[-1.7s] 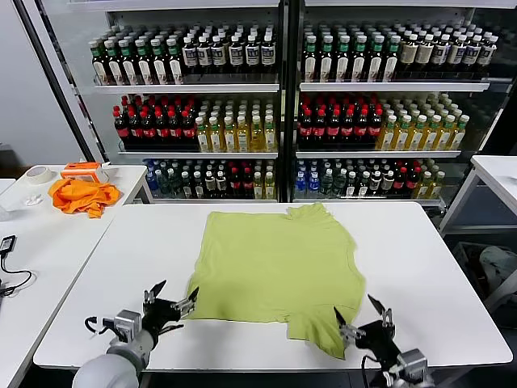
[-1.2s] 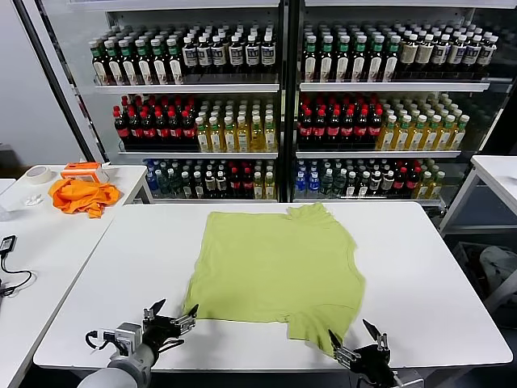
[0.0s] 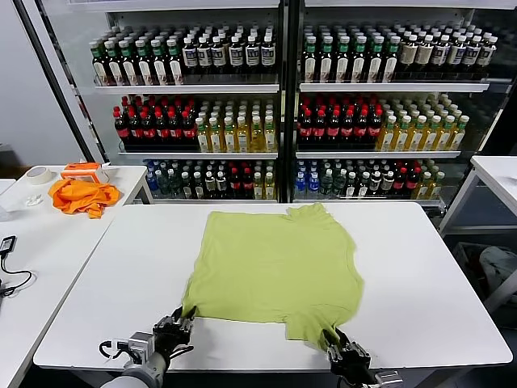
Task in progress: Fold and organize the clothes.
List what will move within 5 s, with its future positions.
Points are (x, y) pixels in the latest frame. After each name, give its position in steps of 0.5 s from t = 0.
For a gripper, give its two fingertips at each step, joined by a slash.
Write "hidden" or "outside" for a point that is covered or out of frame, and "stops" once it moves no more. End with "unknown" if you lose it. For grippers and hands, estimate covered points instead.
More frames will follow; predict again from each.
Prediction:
green T-shirt: (275, 270) (275, 271) (275, 279) (274, 285) (276, 278) (276, 274) (276, 269) (276, 269) (276, 270) (274, 279) (272, 288)
robot's left gripper: (189, 308)/(196, 309) (193, 305)/(195, 305) (185, 320)/(187, 320) (180, 313)/(182, 313) (193, 280)/(194, 281) (197, 270)/(198, 270) (189, 265)/(200, 266) (181, 274)/(208, 277) (189, 287)/(208, 290) (199, 295)/(201, 296) (183, 314)/(184, 314)
robot's right gripper: (330, 332)/(327, 332) (337, 321)/(334, 321) (343, 346)/(340, 346) (344, 323)/(341, 323) (344, 293)/(342, 293) (343, 288)/(341, 288) (358, 287)/(341, 288) (373, 302)/(343, 304) (361, 307)/(348, 308) (356, 315)/(354, 316) (357, 339)/(354, 339)

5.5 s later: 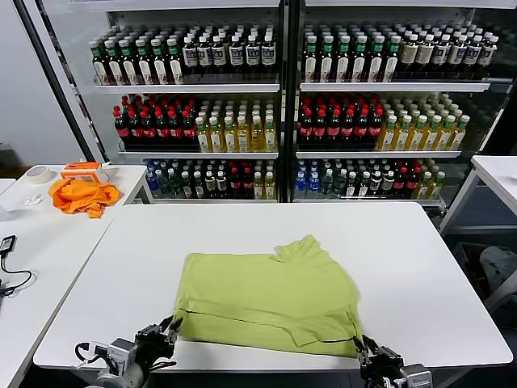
green T-shirt: (269, 299) (269, 299) (269, 299) (269, 299) (269, 299) (269, 299) (268, 299) (267, 303) (266, 312) stops
robot's left gripper: (175, 312)/(186, 316) (169, 278)/(196, 285) (173, 251)/(201, 257) (174, 245)/(199, 250) (179, 249)/(202, 253) (190, 253)/(198, 254) (193, 250)/(195, 250) (189, 253)/(191, 253) (191, 269)/(193, 269) (193, 278)/(194, 278) (190, 277)/(195, 278)
robot's right gripper: (368, 330)/(351, 333) (372, 273)/(339, 278) (346, 240)/(317, 242) (327, 238)/(300, 239) (317, 240)/(296, 240) (307, 241)/(301, 241) (309, 236)/(307, 236) (321, 252)/(319, 252) (327, 280)/(325, 281) (330, 296)/(328, 296) (337, 305)/(327, 307)

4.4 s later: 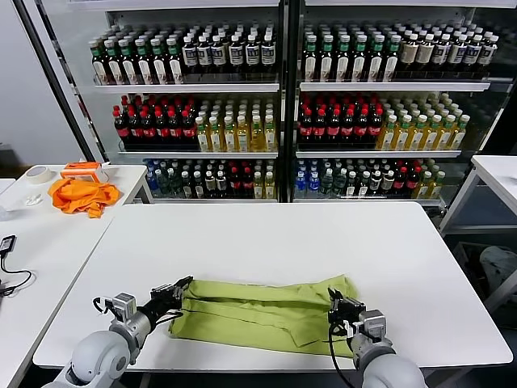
green T-shirt: (266, 315) (266, 316) (266, 316) (265, 316) (264, 315) (250, 312) (228, 308) (206, 303) stops
robot's left gripper: (193, 277)/(194, 277) (191, 278)/(194, 279) (183, 281)/(203, 283) (180, 297)/(202, 295) (195, 300)/(199, 300) (137, 277)/(139, 277) (122, 259)/(124, 259) (191, 269)/(193, 269) (217, 276)/(219, 276) (232, 274)/(238, 275) (194, 257)/(219, 257)
robot's right gripper: (330, 294)/(328, 295) (335, 305)/(328, 307) (351, 306)/(324, 311) (357, 310)/(323, 315) (359, 309)/(325, 314) (359, 305)/(325, 310) (363, 304)/(329, 309) (366, 304)/(331, 308) (362, 304)/(328, 308) stops

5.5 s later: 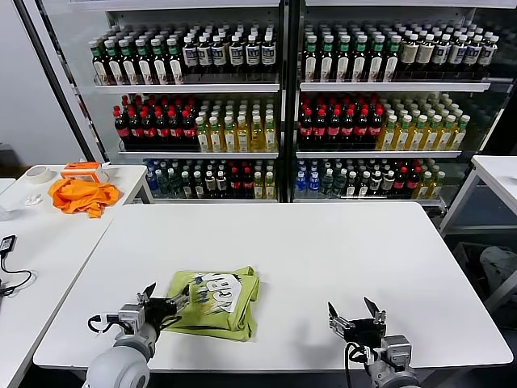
green T-shirt: (209, 304) (204, 302) (199, 300) (161, 291) (148, 284) (172, 288) (204, 295) (223, 300) stops
robot's left gripper: (157, 282)/(189, 283) (160, 291)/(185, 291) (174, 292)/(181, 291) (136, 268)/(139, 268) (126, 253)/(128, 254) (215, 269)/(217, 270) (244, 261)/(257, 264) (183, 237)/(217, 246) (168, 238)/(204, 248) (165, 240)/(201, 250) (167, 244)/(203, 253)
robot's right gripper: (364, 301)/(329, 306) (367, 299)/(332, 303) (366, 298)/(331, 302) (363, 295)/(328, 299) (366, 296)/(331, 301) (365, 298)/(331, 303) (366, 297)/(332, 301) (327, 293)/(295, 298) (285, 292)/(255, 297) (273, 295)/(248, 299) (261, 295)/(252, 296)

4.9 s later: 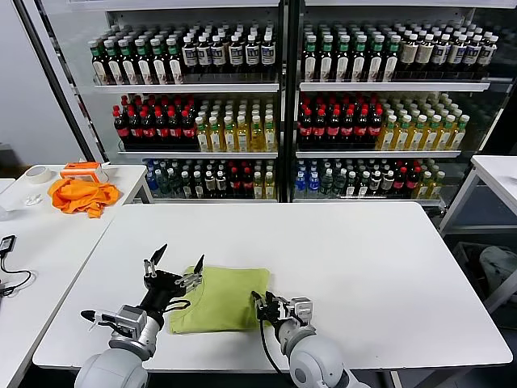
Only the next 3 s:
green T-shirt: (221, 300) (232, 297) (275, 288) (292, 289) stops
robot's left gripper: (168, 244)/(203, 254) (164, 244)/(200, 253) (169, 241)/(205, 250) (164, 241)/(200, 250) (164, 241)/(200, 249) (166, 237)/(201, 246) (176, 232)/(210, 242)
robot's right gripper: (262, 296)/(251, 298) (266, 284)/(264, 285) (308, 274)/(305, 274) (339, 270)/(328, 270) (384, 244)/(353, 246) (406, 223)/(370, 226) (416, 222)/(380, 226)

